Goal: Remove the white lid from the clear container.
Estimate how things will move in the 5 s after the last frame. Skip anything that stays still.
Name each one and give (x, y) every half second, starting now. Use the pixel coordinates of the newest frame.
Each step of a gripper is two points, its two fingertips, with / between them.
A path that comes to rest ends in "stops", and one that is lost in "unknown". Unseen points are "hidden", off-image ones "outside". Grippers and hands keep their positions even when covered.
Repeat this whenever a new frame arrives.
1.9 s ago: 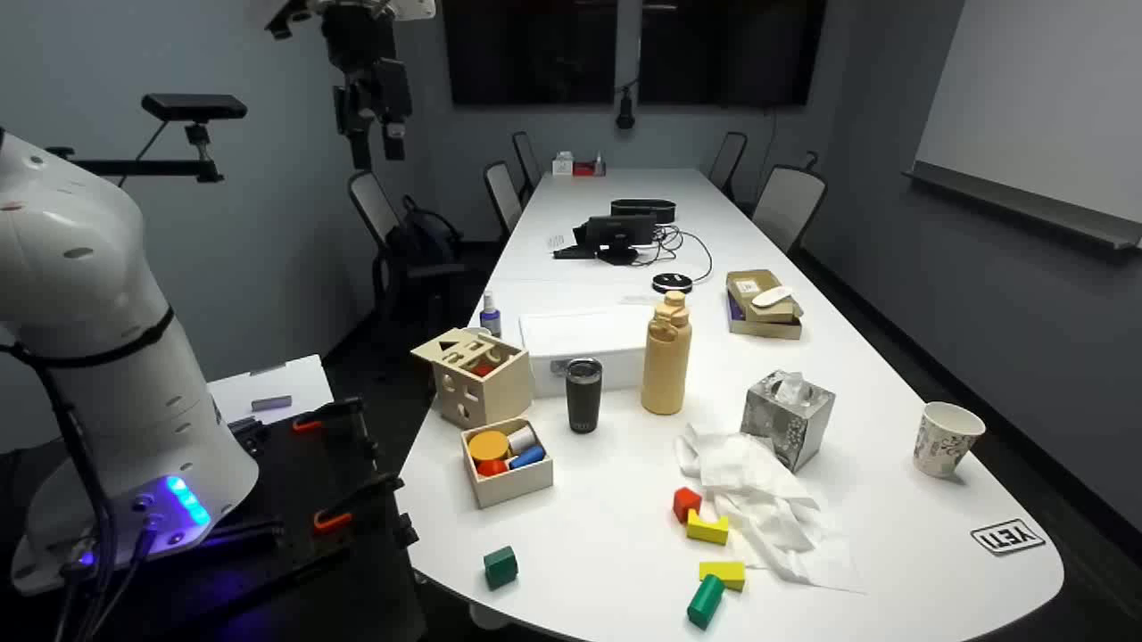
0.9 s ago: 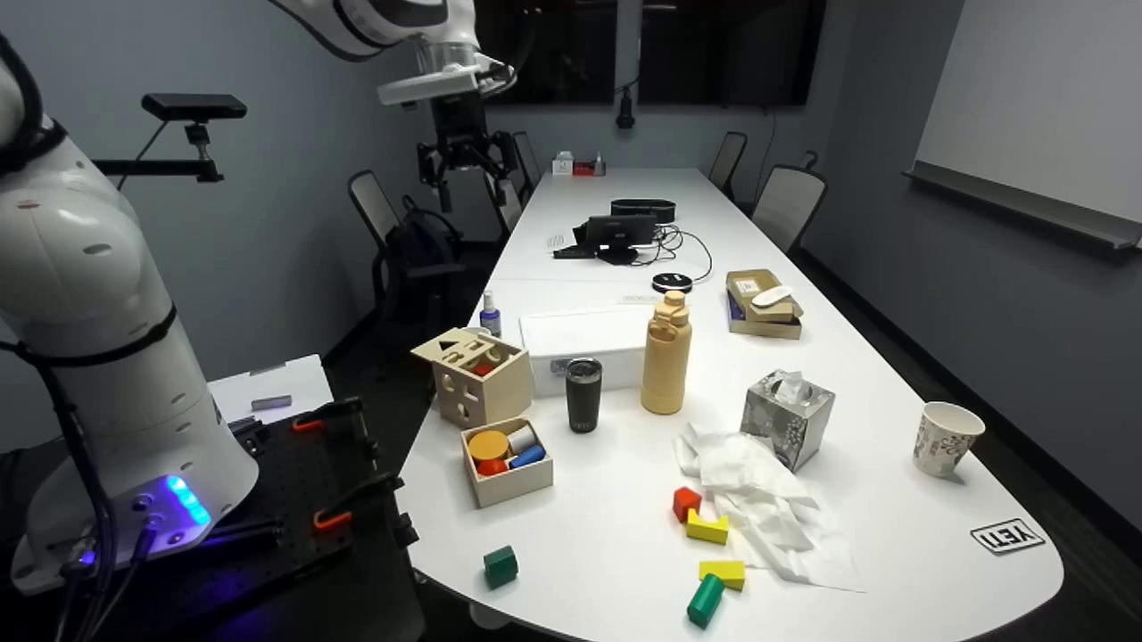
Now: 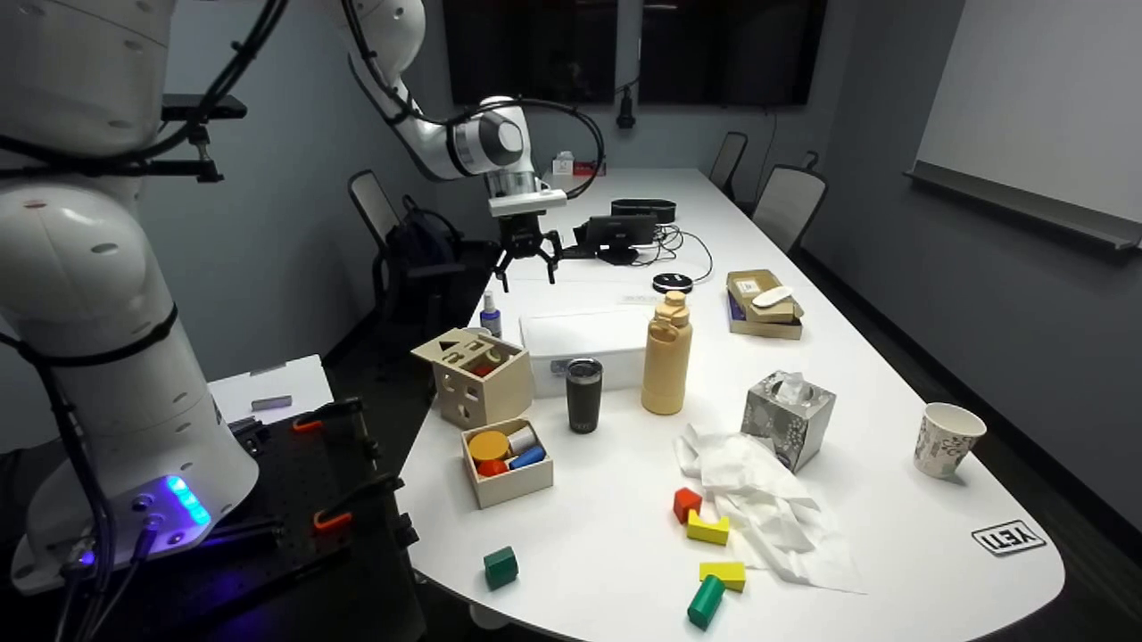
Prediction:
gripper: (551, 282)/(510, 290) (544, 307)/(504, 315) (549, 320)/(511, 330) (556, 328)/(520, 340) (558, 321)/(523, 335) (566, 319)/(532, 335) (564, 322)/(530, 337) (560, 334)/(526, 349) (568, 326)/(535, 343) (570, 322)/(537, 338) (579, 311)/(547, 328)

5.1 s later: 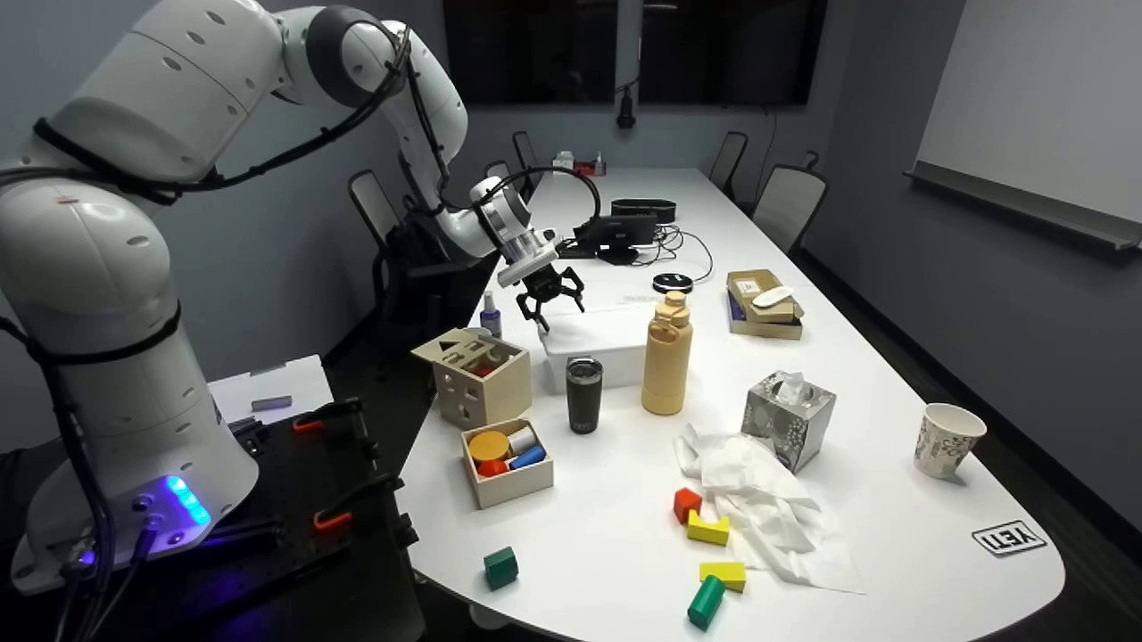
white lid: (608, 328) (608, 328) (609, 328) (611, 326) (614, 324) (614, 322) (610, 320) (606, 318) (601, 317) (596, 317) (589, 315)
gripper: (582, 310)/(550, 328) (575, 316)/(542, 330) (570, 327)/(536, 340) (568, 340)/(544, 349) (562, 337)/(550, 342) (563, 328)/(553, 332) (559, 325)/(549, 329) (549, 317)/(538, 320) (541, 314)/(530, 316) (533, 313)/(522, 314) (528, 315)/(516, 315)

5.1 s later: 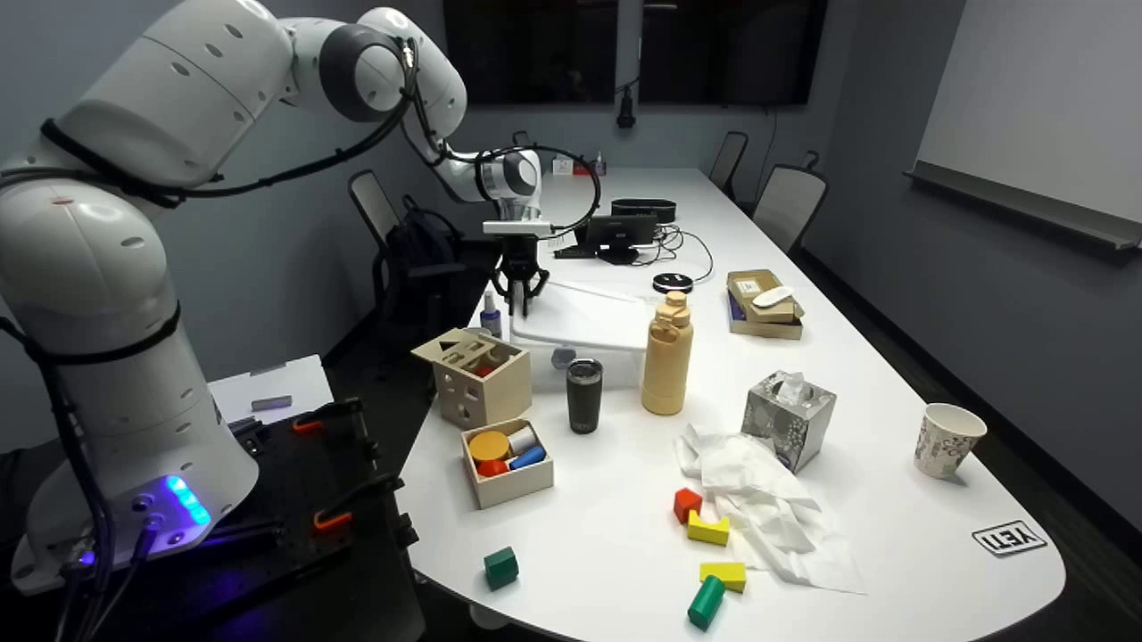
white lid: (587, 314) (583, 305) (596, 303) (611, 325) (614, 325) (614, 325) (614, 325) (614, 325) (624, 323) (635, 322) (649, 320)
gripper: (525, 315)/(513, 315) (518, 312)/(506, 310) (535, 306)/(523, 306) (554, 289)/(542, 290) (586, 293)/(574, 296) (577, 292)/(546, 297) (572, 307)/(536, 314) (576, 316)/(541, 326) (590, 319)/(556, 332) (600, 315)/(568, 331) (617, 313)/(584, 329)

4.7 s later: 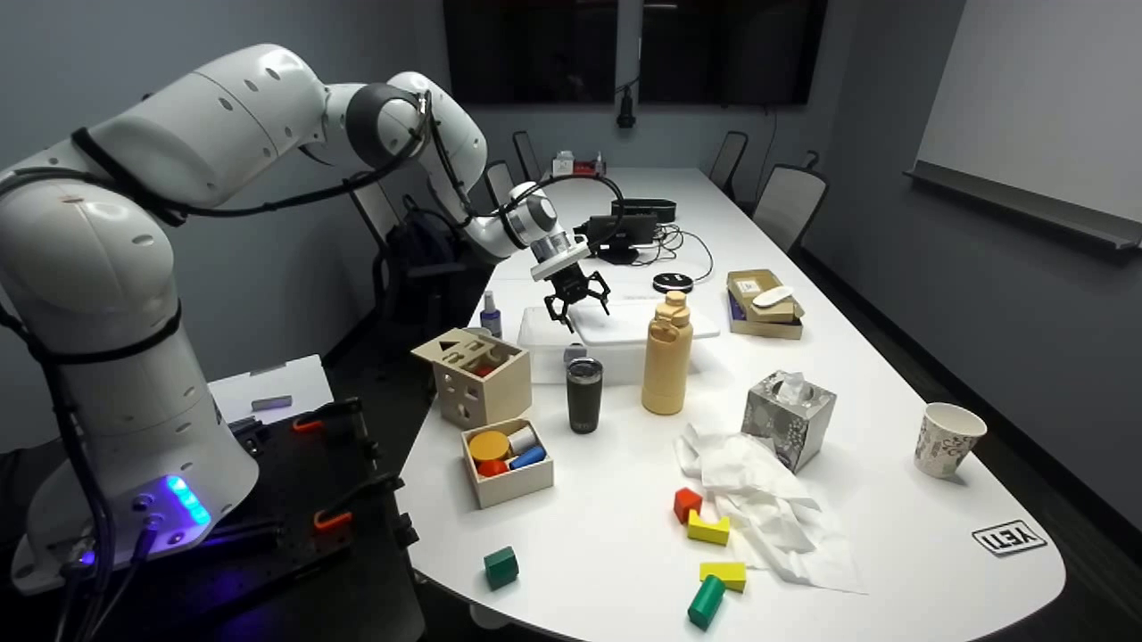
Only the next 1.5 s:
white lid: (641, 321) (655, 320) (668, 330) (699, 346)
gripper: (607, 314)/(575, 331) (624, 311)/(591, 328) (618, 307)/(585, 324) (578, 293)/(544, 303)

